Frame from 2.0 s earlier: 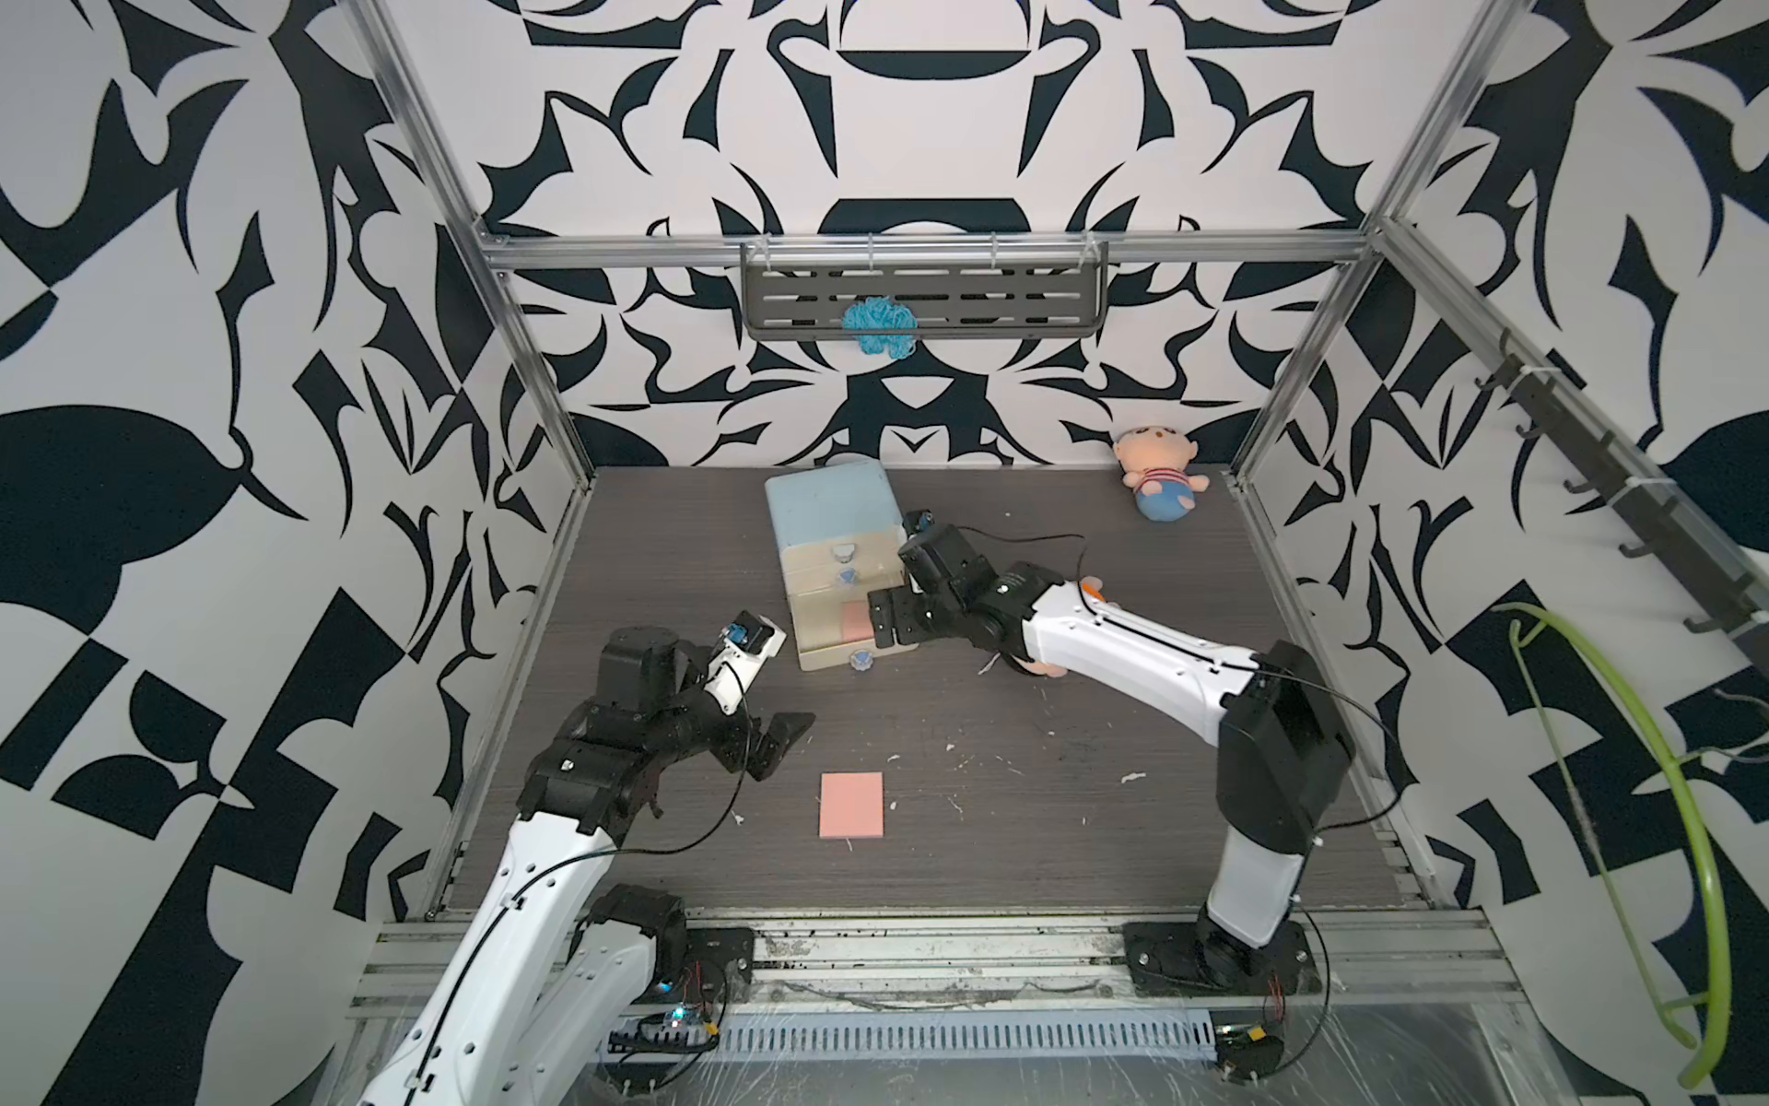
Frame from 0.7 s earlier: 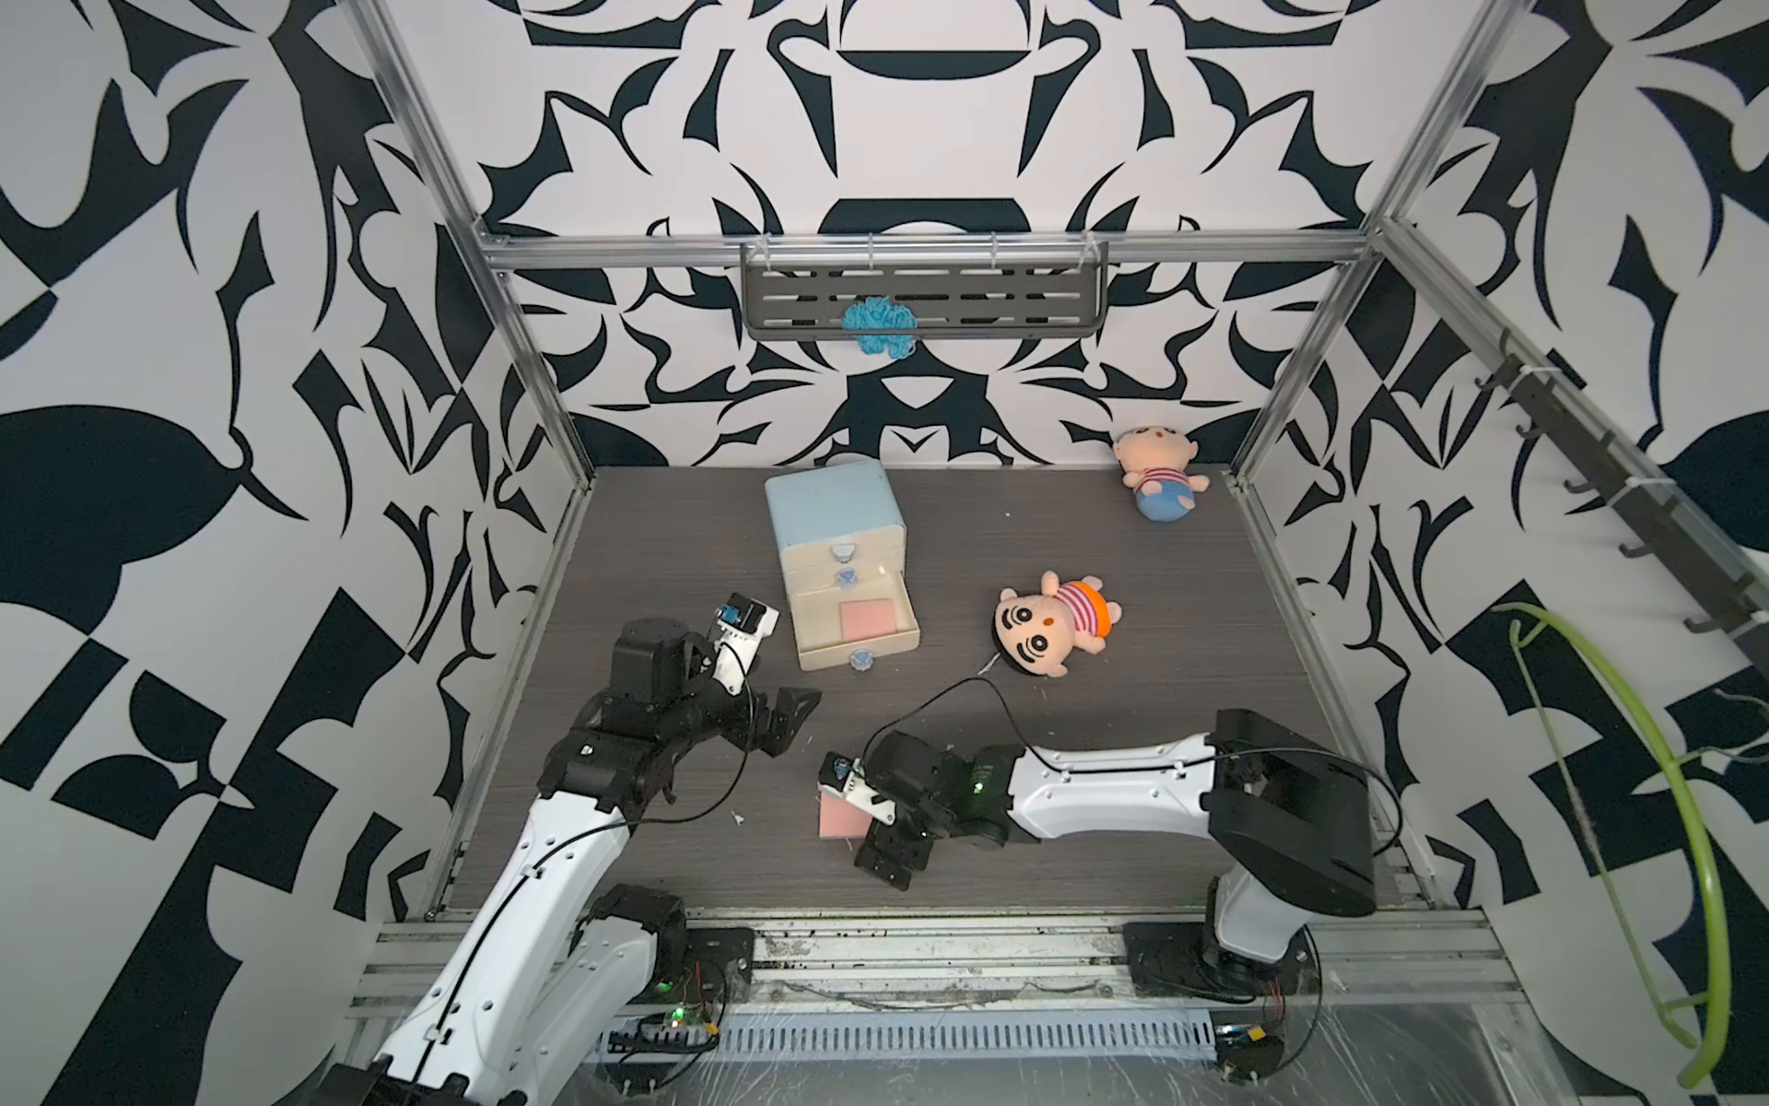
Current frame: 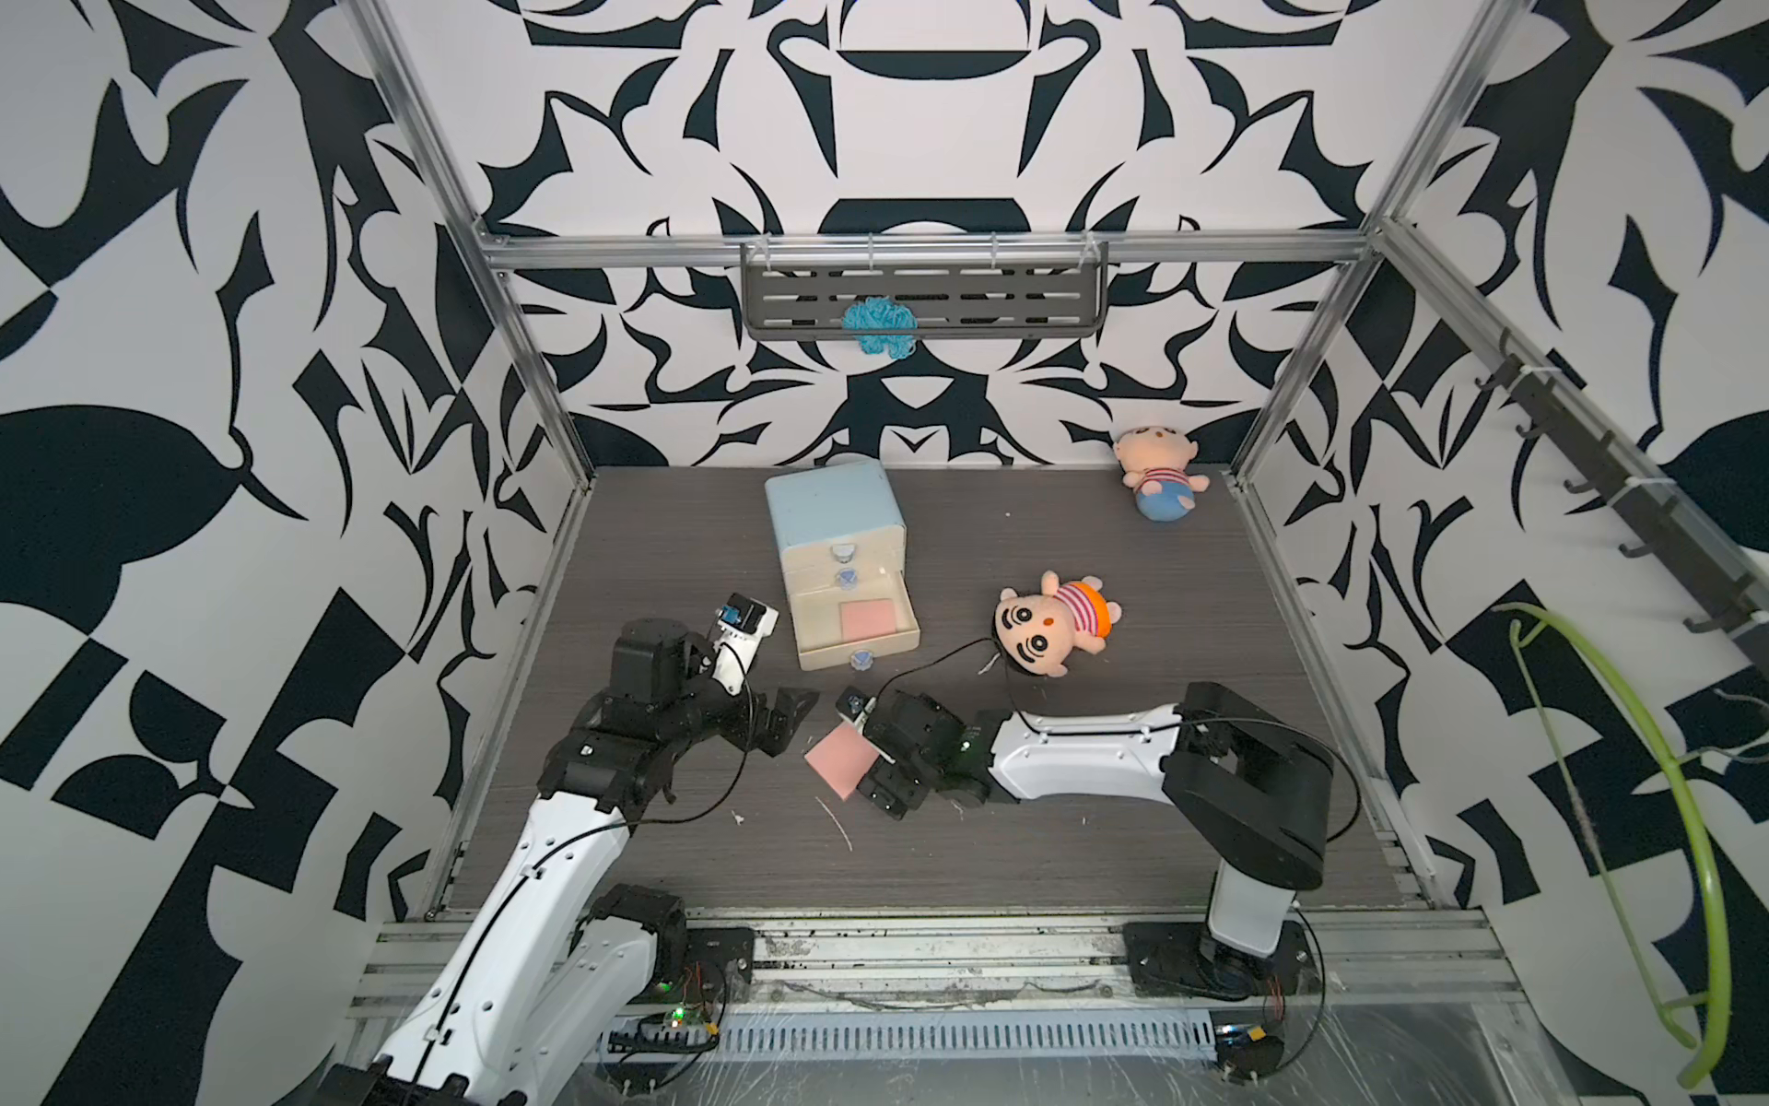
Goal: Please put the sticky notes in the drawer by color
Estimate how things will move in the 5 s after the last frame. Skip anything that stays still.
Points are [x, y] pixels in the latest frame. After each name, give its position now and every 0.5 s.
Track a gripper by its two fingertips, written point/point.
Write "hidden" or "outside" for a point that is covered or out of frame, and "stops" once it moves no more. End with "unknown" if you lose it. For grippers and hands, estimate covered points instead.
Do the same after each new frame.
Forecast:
pink sticky note pad: [843, 758] [842, 752] [838, 752] [834, 751] [832, 749] [831, 737] [827, 688] [823, 639] [818, 614] [814, 605] hidden
robot's left gripper: [757, 660]/[816, 695] [755, 664]/[815, 700] [741, 674]/[803, 713] [723, 673]/[789, 709] stops
robot's right gripper: [873, 779]/[915, 720] [872, 748]/[925, 702] [829, 786]/[879, 734] [825, 779]/[859, 718] [828, 778]/[856, 724] [832, 771]/[859, 722] [845, 756]/[877, 710] [830, 684]/[868, 651] [785, 626]/[823, 599] [798, 625]/[838, 600] [793, 628]/[845, 595]

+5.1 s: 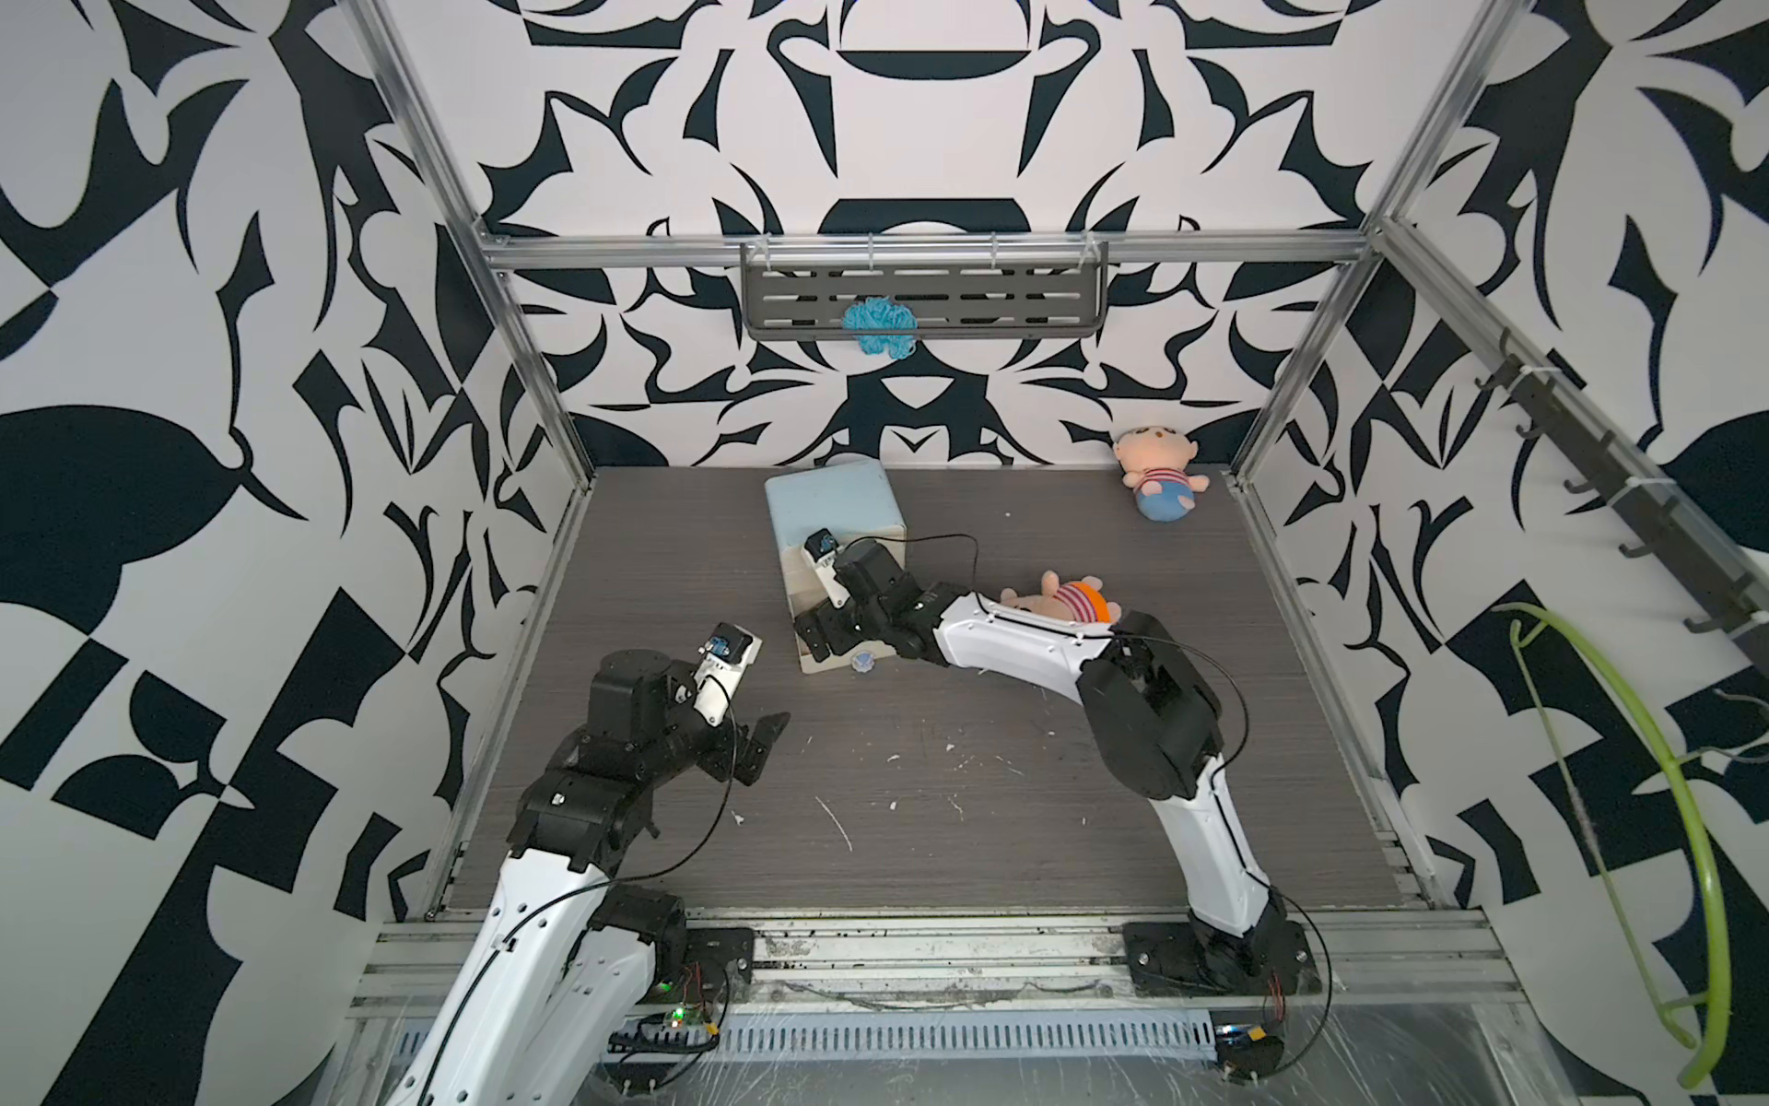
cream drawer with blue knob: [854, 628] [854, 628] [854, 628] [854, 628] [850, 618] [845, 604] [843, 586] stops
robot's left gripper: [721, 675]/[786, 718] [716, 619]/[787, 610] [741, 512]/[792, 486] [763, 529]/[795, 512] [765, 532]/[793, 517] [765, 532]/[793, 518] [765, 532]/[793, 518] [764, 533]/[792, 520] [769, 534]/[797, 521] [764, 540]/[806, 523] [715, 552]/[789, 546]
robot's right gripper: [797, 626]/[848, 593] [862, 663]/[911, 635] [863, 707]/[898, 690] [855, 688]/[881, 676] [849, 663]/[867, 655] [848, 634]/[864, 628] [842, 605]/[857, 601] [850, 607]/[873, 601] [855, 587]/[872, 583] [868, 598]/[900, 588] [975, 593]/[1038, 572]

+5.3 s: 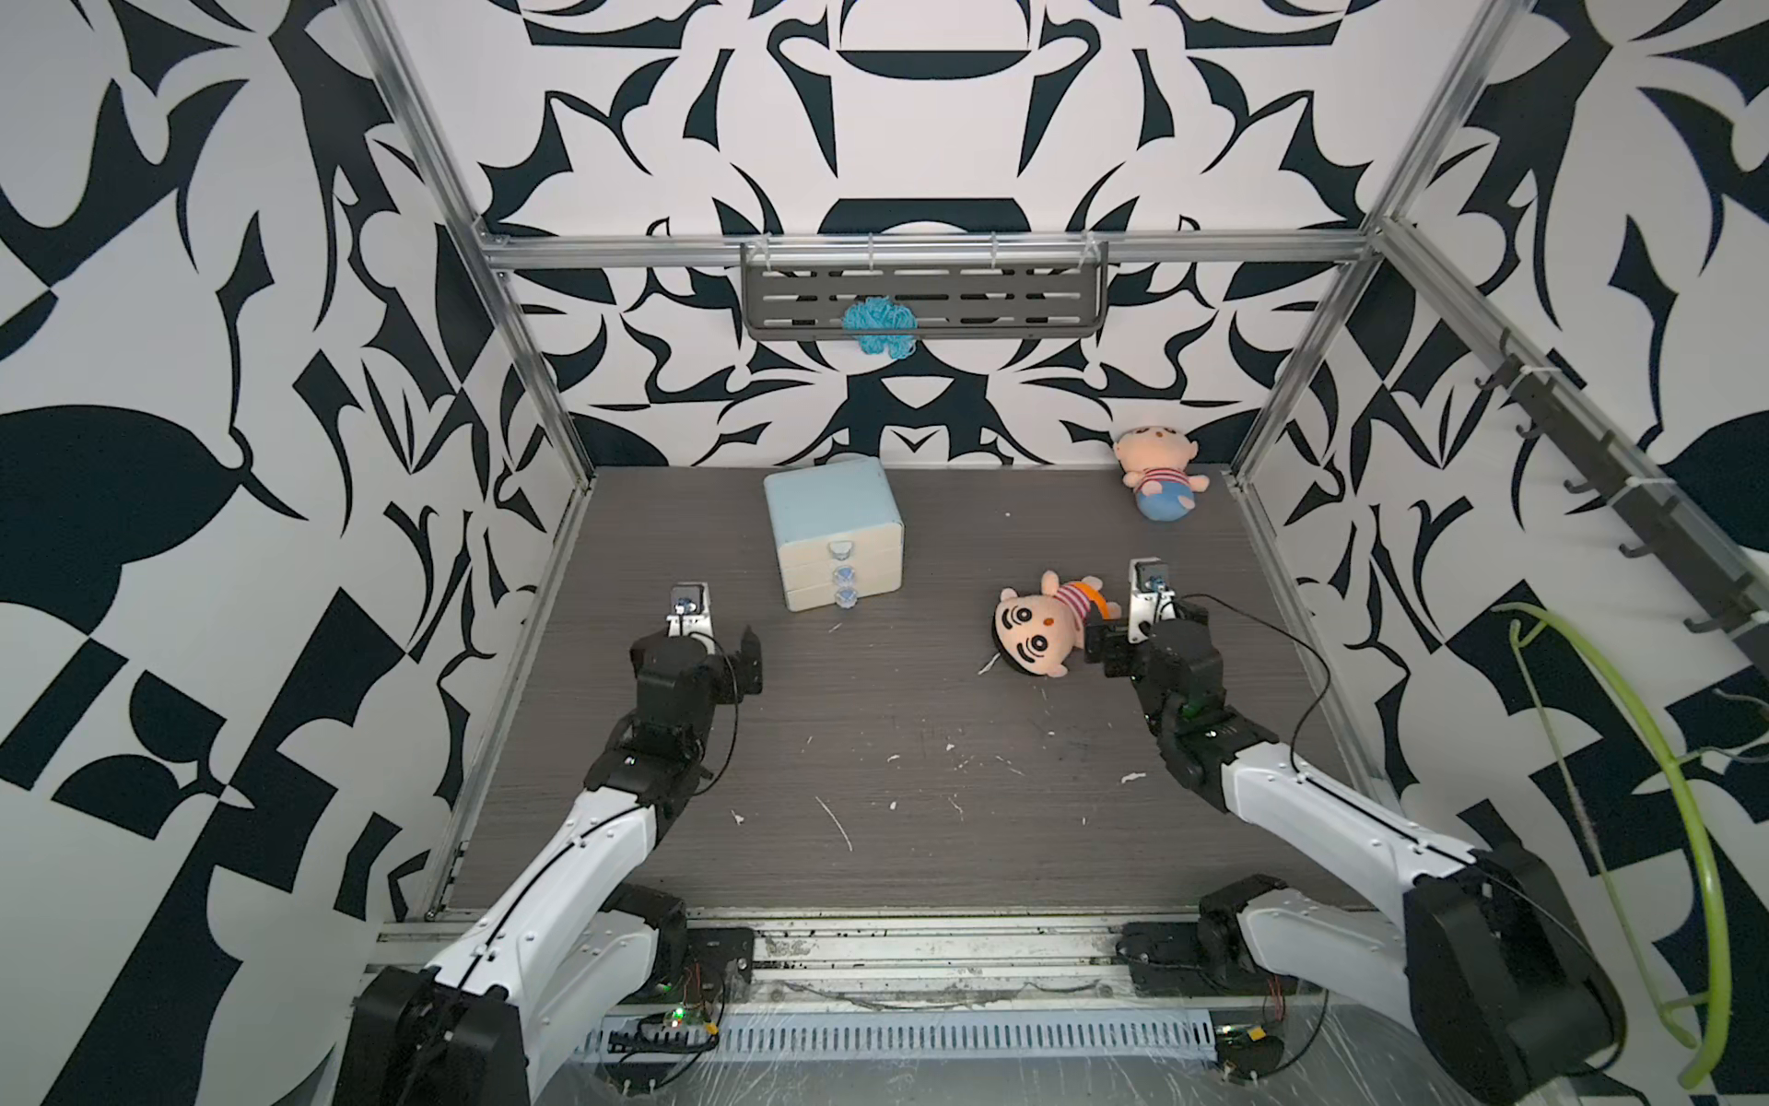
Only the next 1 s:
robot's right gripper: [1092, 606]/[1167, 600] [1130, 656]/[1200, 661] [1116, 636]/[1185, 638]

